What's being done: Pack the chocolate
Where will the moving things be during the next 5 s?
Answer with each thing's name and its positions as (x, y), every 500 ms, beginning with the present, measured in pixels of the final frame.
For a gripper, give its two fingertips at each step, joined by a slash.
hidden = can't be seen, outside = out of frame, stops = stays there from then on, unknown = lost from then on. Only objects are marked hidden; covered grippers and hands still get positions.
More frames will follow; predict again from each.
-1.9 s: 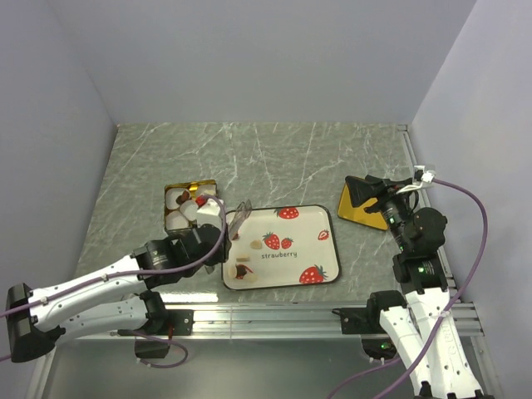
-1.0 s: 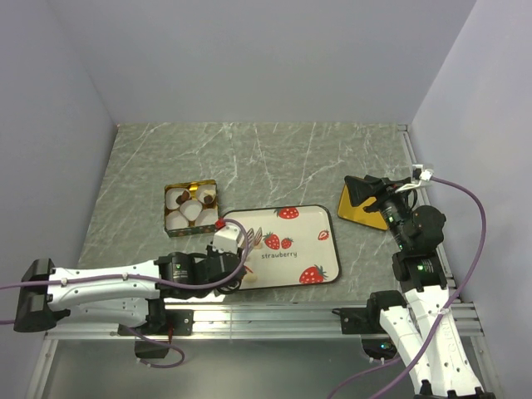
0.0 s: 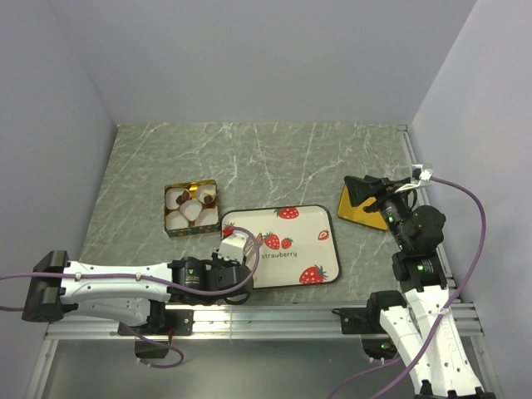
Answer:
metal tongs: (241, 264) (238, 258) (219, 228) (195, 218) (190, 227) (190, 227) (195, 226) (218, 228) (228, 249) (228, 255) (229, 257)
round white chocolate: (256, 244) (254, 233) hidden hidden hidden hidden hidden hidden (190, 209) stops
robot's left gripper: (231, 273)/(240, 276) (231, 266)/(238, 268) (215, 235)/(222, 235) (191, 229)/(198, 227) (186, 236)/(193, 234) (184, 238)/(196, 233) (187, 235)/(198, 232) (211, 233)/(223, 233) (216, 254)/(227, 255) (216, 260)/(229, 261) (217, 263)/(230, 264)

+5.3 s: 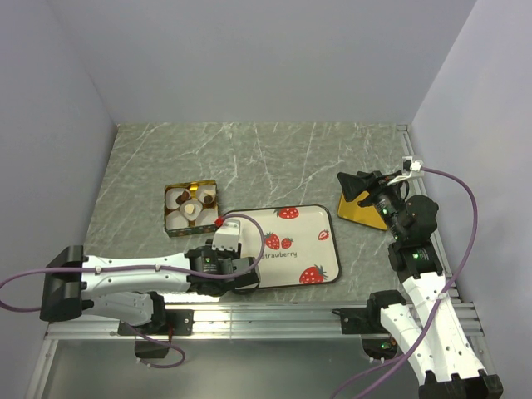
metal tongs: (229, 258) (229, 258) (229, 258) (229, 258) (228, 261) (228, 263) (228, 263) (207, 236) (192, 223) (190, 230) (190, 230)
robot's left gripper: (217, 263)/(230, 264) (217, 264)/(229, 265) (219, 263)/(227, 265) (219, 262)/(230, 264) (220, 267)/(231, 269) (219, 271)/(229, 273) (220, 272)/(227, 273) (215, 239)/(222, 239) (189, 230)/(196, 229) (185, 236)/(194, 233) (185, 237)/(194, 234)

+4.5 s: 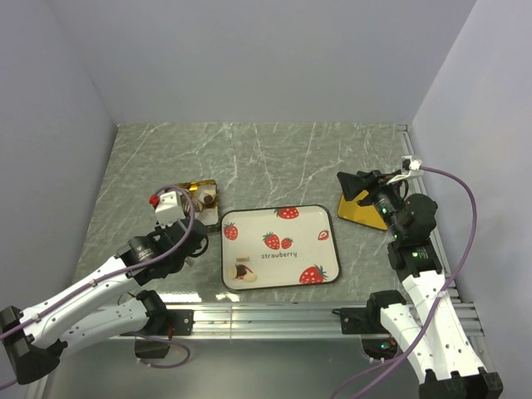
metal tongs: (190, 230) (190, 230) (206, 241) (219, 253) (221, 267) (223, 282) (223, 288) (224, 290) (225, 290) (223, 287) (216, 261)
robot's left gripper: (185, 236)/(194, 233) (185, 236)/(195, 234) (202, 242)/(212, 242) (213, 260)/(222, 262) (216, 276)/(225, 278) (215, 282)/(225, 285) (212, 284)/(224, 287) (213, 287)/(226, 291) (217, 290)/(226, 293) (219, 290)/(226, 292) (213, 267)/(219, 268)

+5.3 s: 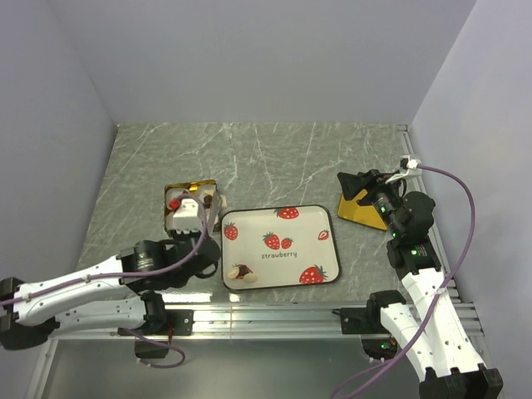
metal tongs: (209, 233) (200, 226) (199, 236) (201, 242) (202, 243) (203, 243) (213, 249) (224, 274) (222, 288) (223, 291) (225, 294)
rectangular white chocolate: (221, 201) (209, 192) hidden hidden hidden (205, 220) stops
robot's left gripper: (204, 240)/(210, 240) (195, 232)/(201, 232) (196, 241)/(202, 240) (197, 248)/(203, 247) (194, 249)/(204, 247) (197, 249)/(207, 248) (210, 256)/(220, 257) (218, 283)/(227, 286) (218, 293)/(227, 297) stops

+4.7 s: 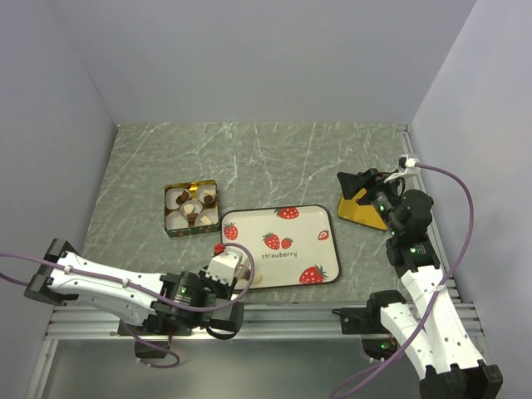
metal tongs: (224, 293) (226, 294) (227, 296) (227, 296) (227, 296) (229, 296) (227, 288) (226, 259) (206, 219) (182, 214) (175, 211)
dark square chocolate: (246, 273) (247, 274) hidden hidden hidden hidden hidden (246, 232) (223, 190) hidden hidden
robot's left gripper: (215, 294)/(225, 299) (216, 296)/(226, 301) (216, 298)/(227, 304) (216, 299)/(227, 305) (216, 299)/(226, 305) (218, 299)/(228, 304) (219, 292)/(226, 296) (224, 262)/(231, 264) (196, 223)/(203, 222) (171, 220)/(178, 218) (165, 217)/(172, 215)

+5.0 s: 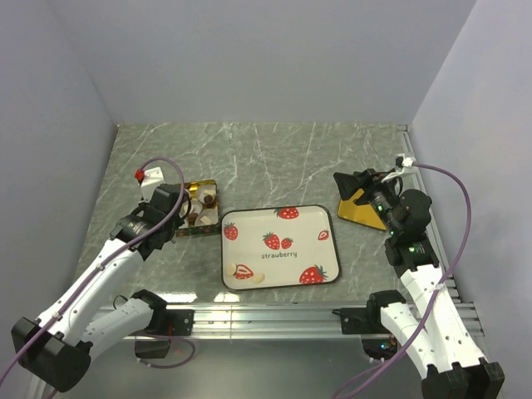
metal tongs: (175, 211) (175, 212) (175, 212) (175, 212) (176, 210) (191, 212) (218, 231) (222, 263) (220, 284) (218, 291) (217, 295)
robot's left gripper: (165, 217)/(172, 215) (169, 215)/(176, 214) (167, 216)/(176, 214) (166, 216)/(177, 213) (167, 215)/(178, 212) (183, 217)/(194, 215) (212, 237)/(222, 238) (219, 270)/(229, 273) (213, 281)/(225, 284) (211, 289)/(223, 293) (209, 292)/(221, 296)

